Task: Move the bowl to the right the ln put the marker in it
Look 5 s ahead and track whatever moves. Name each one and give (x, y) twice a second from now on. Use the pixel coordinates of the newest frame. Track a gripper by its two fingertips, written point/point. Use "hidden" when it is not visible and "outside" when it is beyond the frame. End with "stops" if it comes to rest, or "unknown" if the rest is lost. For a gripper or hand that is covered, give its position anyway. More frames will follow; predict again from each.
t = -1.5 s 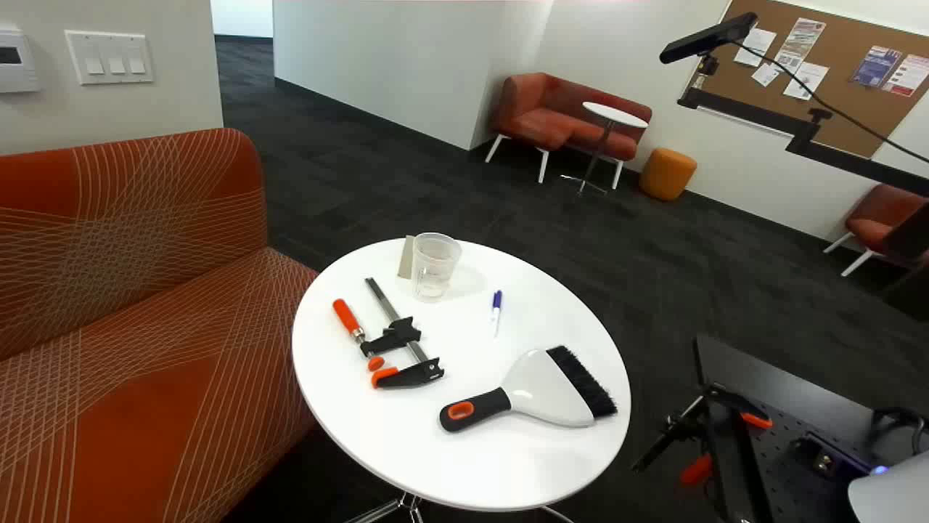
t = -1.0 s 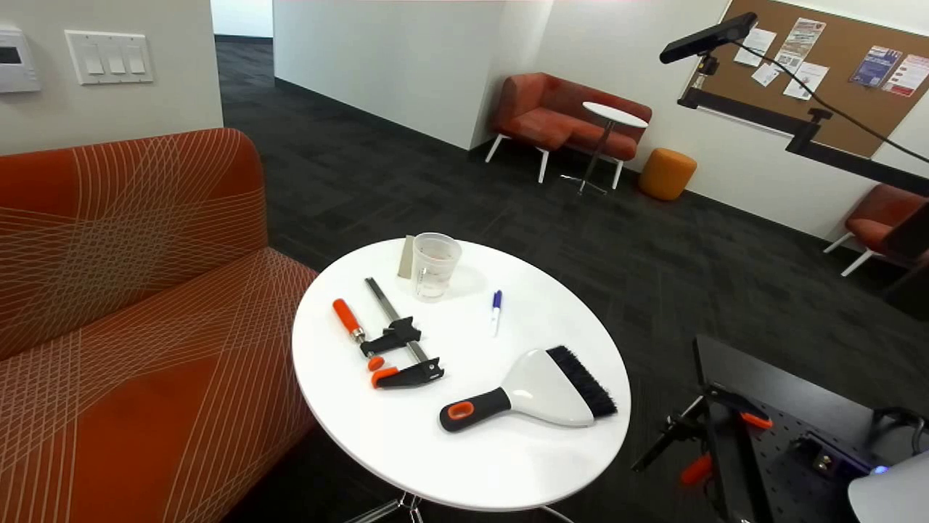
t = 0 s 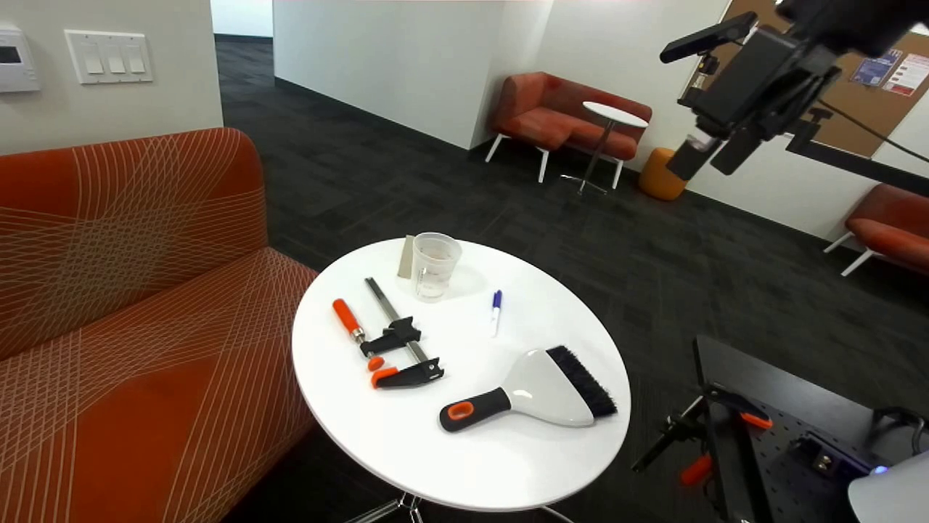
gripper: (717, 169)/(679, 173) (629, 158)/(582, 159) (605, 158)/(557, 159) (584, 147)/(536, 143) (535, 173)/(489, 171) (501, 209)/(455, 208) (494, 223)/(450, 223) (492, 230)/(448, 227) (486, 244)/(444, 242) (483, 253)/(441, 252) (471, 263)/(444, 262)

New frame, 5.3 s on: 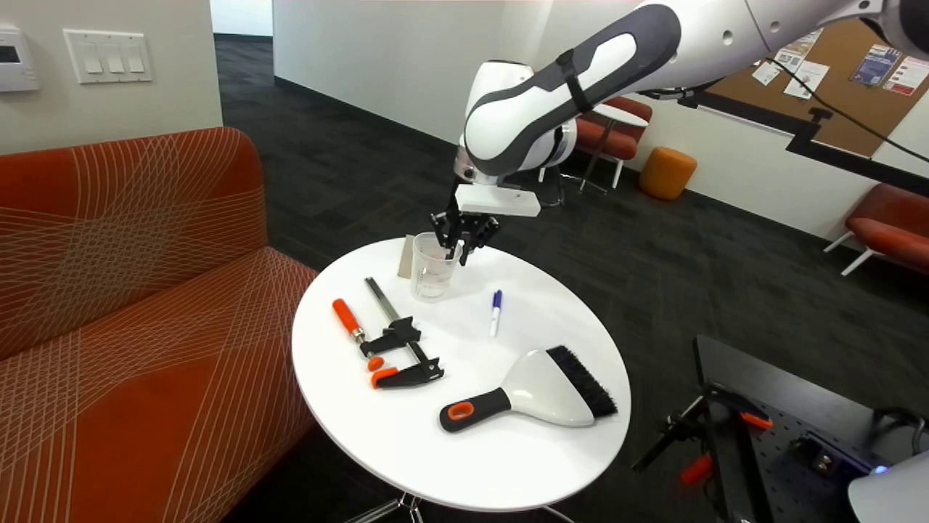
clear plastic cup: (434, 266) (431, 263) (441, 235) (485, 215) (499, 231) (507, 245) stops
gripper: (462, 263)/(448, 263) (454, 260)/(452, 260) (463, 233)/(461, 233) (506, 214)/(504, 213) (523, 231)/(521, 231) (529, 252)/(527, 252) (532, 253)/(520, 248) (550, 233)/(516, 217) (566, 230)/(523, 211) (571, 262)/(525, 245) (557, 285)/(513, 270)

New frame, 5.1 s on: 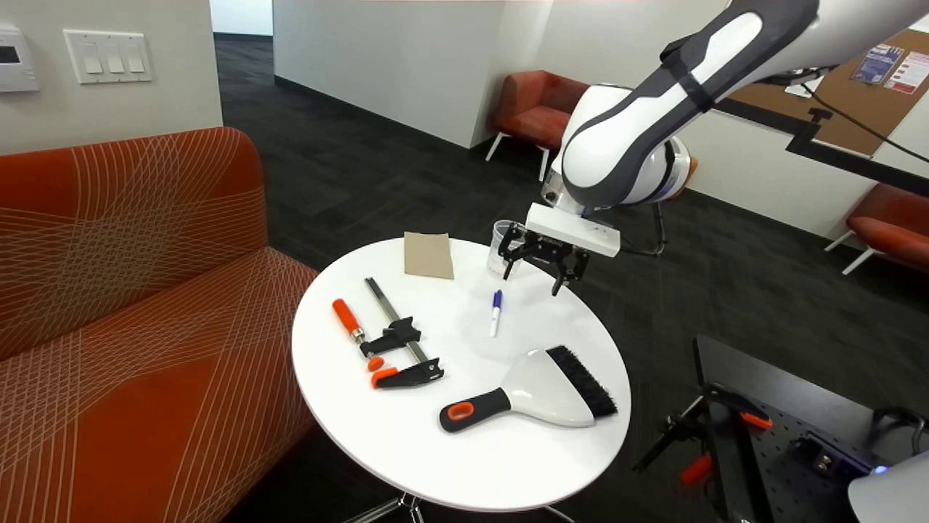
white marker with blue cap: (495, 312) (495, 312) (495, 312) (495, 312) (488, 312) (481, 288) (490, 240) (504, 215) (511, 201) (518, 188) (526, 179)
gripper: (553, 291)/(509, 276) (534, 294)/(492, 281) (520, 295)/(480, 283) (510, 300)/(480, 291) (496, 296)/(488, 293) (488, 273)/(481, 271) (498, 222)/(490, 219) (513, 195)/(504, 193) (522, 183)/(514, 180) (533, 164)/(525, 161) (544, 154)/(536, 151)

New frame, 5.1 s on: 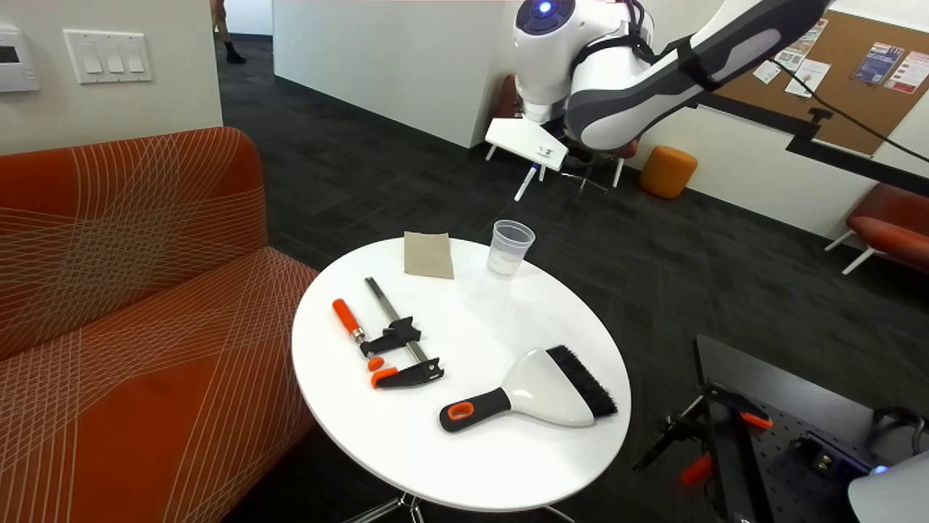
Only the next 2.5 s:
white marker with blue cap: (528, 177) (533, 181) (528, 193) (522, 209) (516, 224) (510, 240)
gripper: (547, 152)/(539, 149) (554, 150)/(547, 147) (546, 163)/(539, 160) (541, 178)/(534, 175) (535, 193)/(527, 190) (530, 204)/(523, 202)

